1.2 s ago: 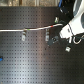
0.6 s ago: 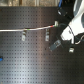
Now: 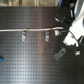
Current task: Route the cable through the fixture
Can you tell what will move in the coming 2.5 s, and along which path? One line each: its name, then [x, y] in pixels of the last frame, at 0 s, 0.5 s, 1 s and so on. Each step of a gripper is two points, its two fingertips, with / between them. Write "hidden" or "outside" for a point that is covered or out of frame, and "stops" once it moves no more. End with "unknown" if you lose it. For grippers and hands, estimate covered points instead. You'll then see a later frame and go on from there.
white cable with red and green marks: [33, 30] [33, 30] [33, 31] [33, 32] [31, 31] [31, 31]
robot's right gripper: [69, 32]/[69, 32] [67, 32]/[68, 31] [66, 32]/[66, 31] [63, 33]/[64, 33] [64, 35]/[64, 34] [66, 35]/[66, 34]

